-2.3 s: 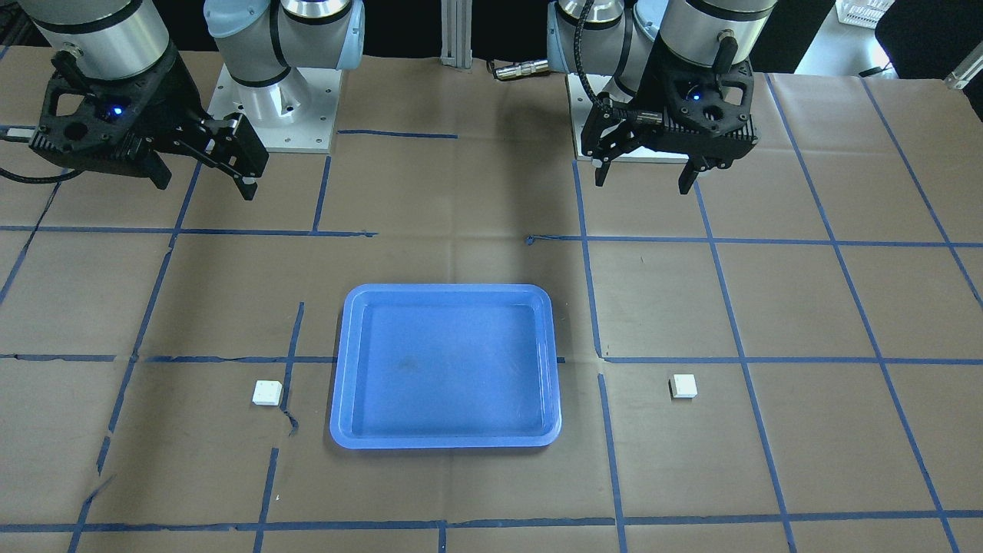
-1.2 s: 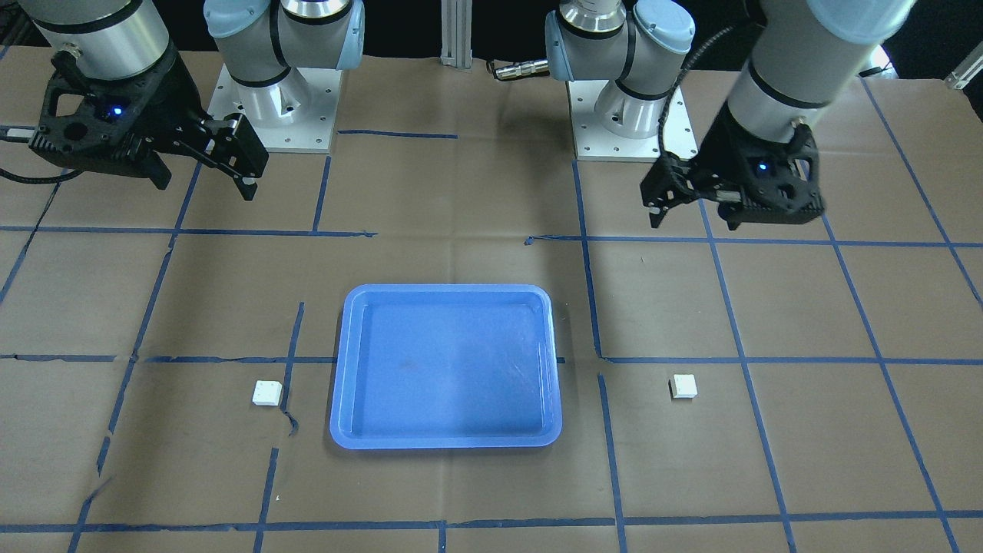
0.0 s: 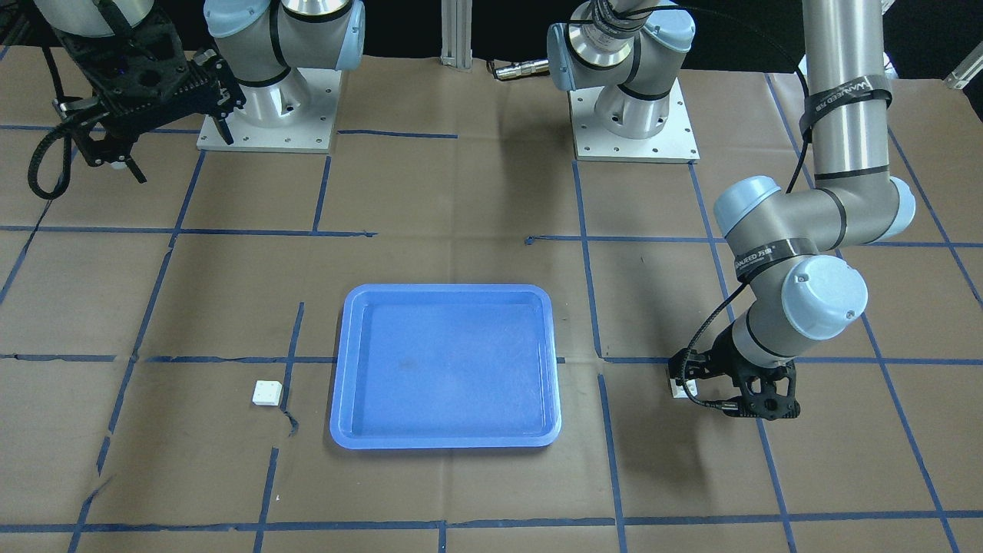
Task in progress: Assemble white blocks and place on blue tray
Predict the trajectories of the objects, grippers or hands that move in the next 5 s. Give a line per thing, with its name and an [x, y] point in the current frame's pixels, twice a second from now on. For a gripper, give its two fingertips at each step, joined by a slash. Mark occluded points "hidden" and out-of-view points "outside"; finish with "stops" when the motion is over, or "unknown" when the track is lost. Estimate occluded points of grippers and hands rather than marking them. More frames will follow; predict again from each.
white block: [683, 386] [683, 387] [683, 388] [635, 377] [540, 353] [471, 340] [453, 342] stops
white block: [267, 393] [267, 393] [267, 393] [267, 393] [267, 393] [267, 393] [267, 393] [267, 393] [265, 395] [262, 399] [323, 379]
robot's left gripper: [730, 381]/[678, 379] [710, 389]/[662, 386] [693, 389]/[673, 388] [639, 387]/[618, 380] [515, 363]/[502, 346] [465, 349]/[464, 330] [449, 352]/[450, 333] [447, 360]/[449, 315] [477, 312]/[474, 260] [542, 211]/[525, 154] [603, 189]/[544, 149]
robot's right gripper: [225, 143]/[146, 178] [160, 168]/[110, 229] [128, 228]/[108, 296] [167, 283]/[152, 347] [234, 322]/[222, 379] [257, 344]/[246, 400] [265, 362]/[252, 417] [269, 368]/[258, 417] [271, 383]/[266, 406] [259, 389]/[253, 411] [327, 366]/[323, 388]

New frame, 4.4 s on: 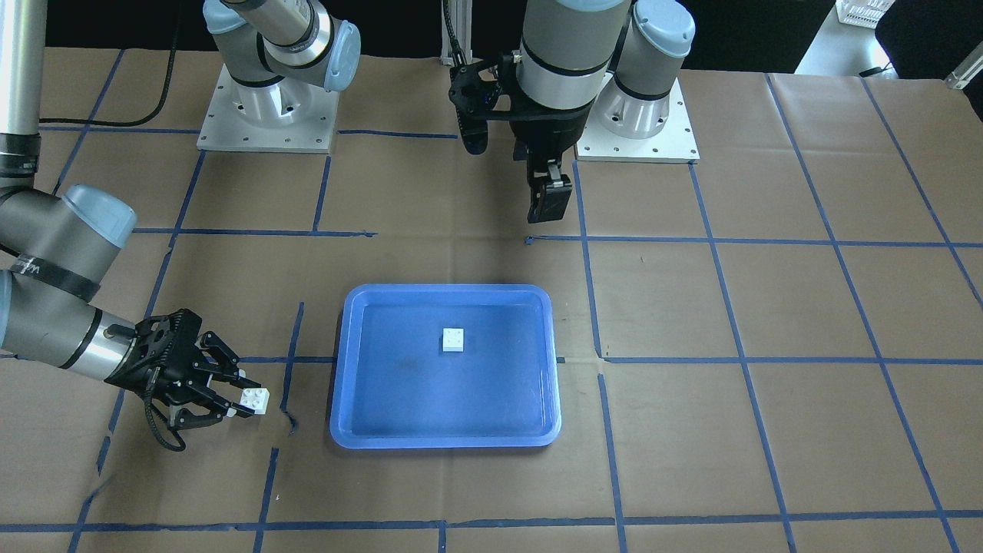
white block: [255, 401] [317, 381] [378, 361] [413, 350] [422, 347] [430, 344] [430, 340] stops
robot's left gripper: [535, 220]/[520, 163] [596, 190]/[542, 146] [676, 181]/[598, 175] [717, 183]/[640, 185] stops
robot's right gripper: [260, 390]/[254, 411] [315, 369]/[311, 391] [396, 352]/[394, 373] [415, 339]/[412, 358] [430, 339]/[428, 357] [432, 337]/[430, 355] [432, 330]/[430, 348] stops

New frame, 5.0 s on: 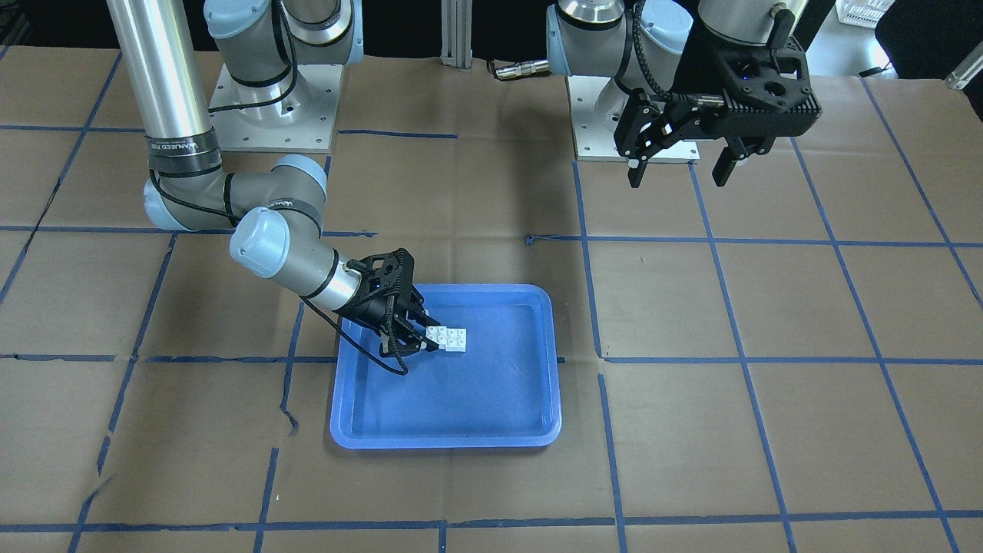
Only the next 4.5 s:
robot's right gripper: [437, 329]/[436, 347] [437, 330]/[436, 348] [437, 331]/[435, 349] [436, 327]/[434, 352] [435, 322]/[432, 356] [421, 327]/[407, 377] [374, 299]/[332, 346] [314, 253]/[245, 275] [256, 180]/[173, 177] [260, 177]/[179, 168]

